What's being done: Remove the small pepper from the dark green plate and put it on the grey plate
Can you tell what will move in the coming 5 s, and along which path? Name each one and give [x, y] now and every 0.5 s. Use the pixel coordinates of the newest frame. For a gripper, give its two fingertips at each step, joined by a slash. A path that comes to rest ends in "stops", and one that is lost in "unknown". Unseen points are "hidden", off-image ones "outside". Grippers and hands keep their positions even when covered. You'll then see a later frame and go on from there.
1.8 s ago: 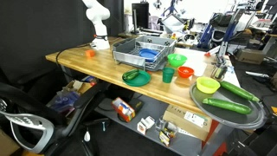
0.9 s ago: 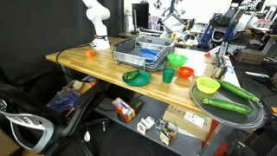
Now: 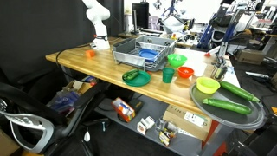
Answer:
gripper: [217, 16]/[219, 17] [178, 21]/[182, 26] [158, 31]/[165, 35] [158, 30]/[165, 35] [143, 32]/[151, 40] [127, 44]/[137, 53] [125, 49]/[135, 58] [129, 49]/[137, 58] [132, 62]/[140, 70] [132, 66]/[139, 74] [128, 71]/[136, 79]

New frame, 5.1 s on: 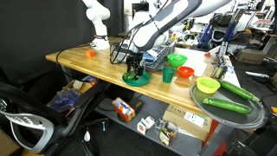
gripper: [129, 71]/[136, 79] [132, 74]/[139, 81] [134, 74]/[142, 81] [134, 73]/[144, 79] [132, 73]/[142, 79] [133, 74]/[143, 80] [137, 74]/[148, 79] [136, 68]/[148, 73] [133, 71]/[144, 77] [130, 72]/[141, 78] [129, 74]/[140, 80]

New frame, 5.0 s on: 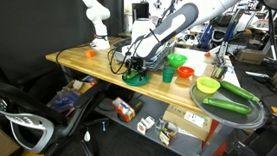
small green pepper: [132, 75] [133, 75] [133, 75] [134, 75] [136, 71] [142, 66] [152, 61] [172, 62] [183, 65] [187, 66] [220, 74]
gripper: [129, 74]/[140, 80] [130, 74]/[140, 80] [131, 75]/[136, 77] [132, 75]/[134, 77] [134, 72]/[136, 74] [133, 62]/[135, 64] [143, 56]/[145, 58] [167, 60]/[168, 62] [178, 61]/[179, 64] [181, 62]/[182, 65] [212, 70]/[212, 73]

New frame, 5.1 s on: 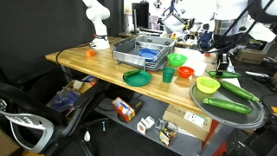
small green pepper: [224, 75] [256, 80] [262, 78] [259, 80] [254, 82] [242, 90] [235, 96] [234, 97] [234, 97] [232, 97] [230, 97]
gripper: [217, 72]/[218, 74] [248, 75]/[247, 77] [256, 72]/[253, 74] [253, 76]/[250, 78] [251, 77]/[247, 79] [239, 86]/[236, 87] [232, 94]/[229, 95] [234, 93]/[228, 95] [242, 92]/[230, 98] [248, 87]/[236, 93] [240, 80]/[227, 85]

